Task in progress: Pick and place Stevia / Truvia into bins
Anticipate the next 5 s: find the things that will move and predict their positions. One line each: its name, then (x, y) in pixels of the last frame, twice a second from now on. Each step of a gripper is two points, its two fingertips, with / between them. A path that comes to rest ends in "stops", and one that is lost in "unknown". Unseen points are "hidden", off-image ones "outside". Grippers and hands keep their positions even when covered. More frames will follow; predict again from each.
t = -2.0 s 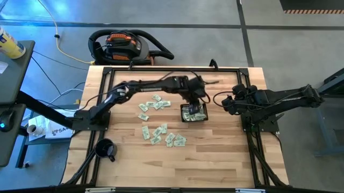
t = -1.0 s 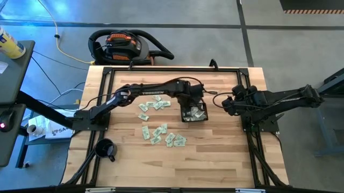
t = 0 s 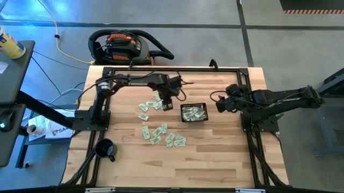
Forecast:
green sweetener packet: hidden hidden hidden hidden hidden (189, 104) (189, 108) (190, 111) stops
robot's left gripper: (167, 99)/(169, 103) (166, 99)/(167, 104) (169, 101)/(169, 108) (168, 101)/(168, 102) (189, 97)/(189, 98) (200, 110)/(200, 110) (197, 104)/(197, 109) (171, 89)/(172, 93) (165, 90)/(166, 94) (151, 91)/(151, 96) (156, 90)/(155, 97)

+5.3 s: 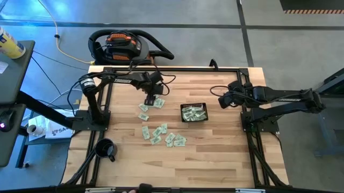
green sweetener packet: (155, 95) hidden hidden hidden hidden hidden hidden (191, 113) stops
robot's left gripper: (156, 92)/(155, 98) (154, 94)/(154, 96) (176, 93)/(176, 93) (190, 113)/(190, 113) (192, 110)/(193, 112) (190, 102)/(190, 109) (157, 99)/(159, 105) (150, 101)/(151, 107) (149, 102)/(150, 106) (162, 91)/(162, 91) (190, 103)/(190, 103)
robot's right gripper: (224, 93)/(232, 89) (225, 92)/(233, 89) (224, 92)/(232, 89) (219, 98)/(226, 93) (218, 101)/(224, 96) (219, 98)/(226, 93) (219, 97)/(226, 93) (220, 93)/(228, 89) (221, 92)/(228, 89) (221, 92)/(229, 88) (219, 96)/(227, 92)

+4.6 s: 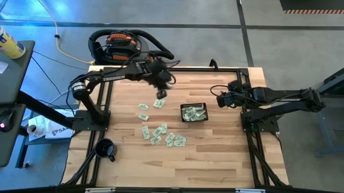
green sweetener packet: (144, 107) (144, 107) (144, 107) (144, 107) hidden hidden hidden (150, 105) (179, 108) hidden (185, 114)
robot's left gripper: (169, 88)/(169, 88) (192, 106)/(192, 107) (191, 105)/(192, 109) (171, 96)/(172, 102) (147, 103)/(149, 108) (142, 104)/(144, 109) (141, 104)/(142, 109) (147, 100)/(147, 101) (183, 94)/(183, 94) (199, 111)/(199, 112) (194, 104)/(194, 110)
robot's right gripper: (221, 92)/(229, 88) (219, 97)/(226, 93) (219, 99)/(226, 94) (221, 98)/(228, 93) (220, 100)/(227, 95) (216, 100)/(223, 95) (216, 97)/(223, 93) (217, 94)/(224, 91) (215, 96)/(222, 93) (214, 98)/(221, 94) (215, 99)/(222, 94)

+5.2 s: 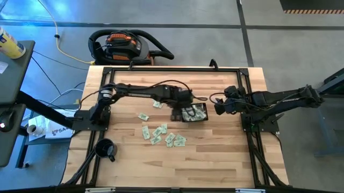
green sweetener packet: (144, 116) (144, 116) hidden hidden hidden hidden hidden (190, 112) stops
robot's left gripper: (180, 103)/(180, 110) (150, 108)/(150, 113) (145, 115)/(144, 122) (144, 116)/(144, 119) (175, 97)/(175, 97) (197, 109)/(197, 109) (192, 99)/(192, 108) (162, 92)/(165, 98) (153, 101)/(156, 106) (153, 103)/(156, 106) (156, 101)/(156, 101)

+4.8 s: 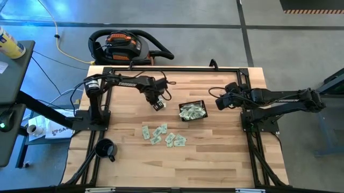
green sweetener packet: (160, 101) (170, 99) (194, 103) (194, 107) (192, 109) (192, 109) (192, 109) hidden hidden hidden (192, 109)
green sweetener packet: (162, 105) (162, 106) (162, 106) (162, 106) (162, 106) (162, 106) (162, 106) hidden hidden hidden (190, 112)
robot's left gripper: (155, 103)/(155, 103) (166, 98)/(166, 98) (192, 106)/(192, 106) (181, 102)/(183, 108) (164, 100)/(164, 105) (162, 102)/(162, 108) (164, 101)/(164, 102) (193, 106)/(193, 107) (186, 104)/(186, 111) (149, 114)/(151, 119) (161, 119)/(165, 122)

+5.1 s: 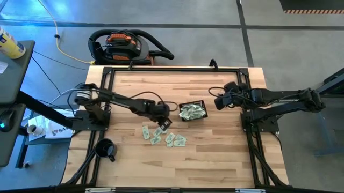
green sweetener packet: (164, 128) hidden hidden (190, 105) (191, 109) stops
green sweetener packet: (146, 132) (146, 132) (146, 132) (146, 132) (146, 132) (146, 132) hidden hidden hidden hidden (144, 122)
robot's left gripper: (162, 118)/(165, 122) (163, 123)/(166, 127) (168, 107)/(168, 107) (190, 99)/(190, 99) (183, 101)/(185, 109) (150, 122)/(150, 125) (147, 134)/(147, 134) (158, 101)/(159, 102) (161, 97)/(162, 98) (159, 102)/(161, 104) (150, 119)/(152, 121)

